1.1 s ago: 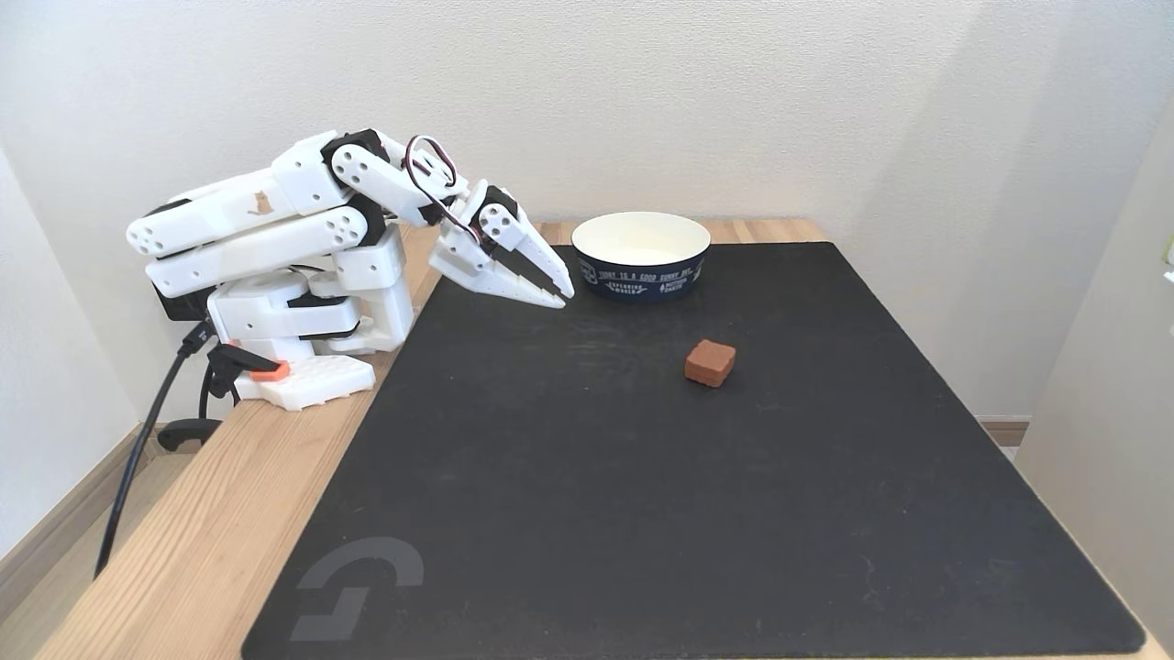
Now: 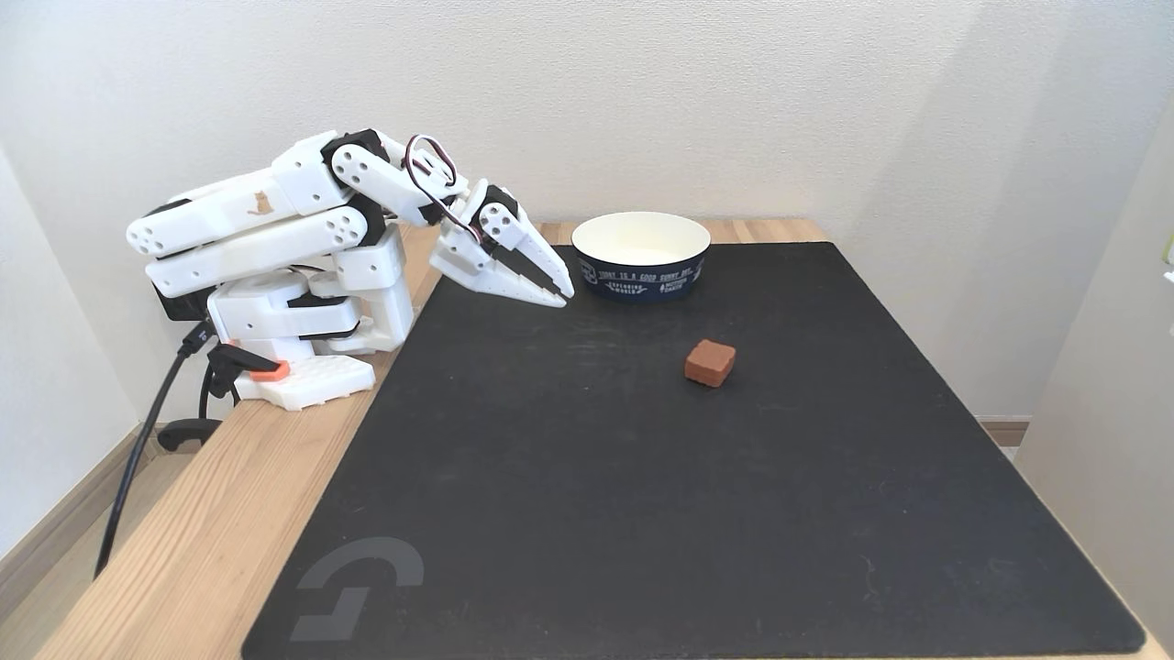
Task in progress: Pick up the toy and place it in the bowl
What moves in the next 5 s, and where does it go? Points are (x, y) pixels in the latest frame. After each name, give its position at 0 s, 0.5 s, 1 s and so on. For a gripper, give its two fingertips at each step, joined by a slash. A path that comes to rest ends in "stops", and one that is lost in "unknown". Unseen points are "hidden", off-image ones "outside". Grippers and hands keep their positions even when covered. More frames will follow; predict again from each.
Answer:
brown toy cube: (710, 363) (710, 363) (710, 363) (710, 363) (710, 363) (709, 363) (707, 363) (715, 334) (697, 302) (672, 272) (661, 260)
white robot gripper: (565, 304)/(572, 293) (568, 299)/(601, 270) (572, 294)/(629, 247) (631, 319)/(715, 309) (665, 344)/(748, 357) (674, 357)/(745, 369) (684, 370)/(733, 379) (693, 344)/(740, 351) (676, 292)/(734, 278) (652, 235)/(722, 197) (619, 250)/(661, 222)

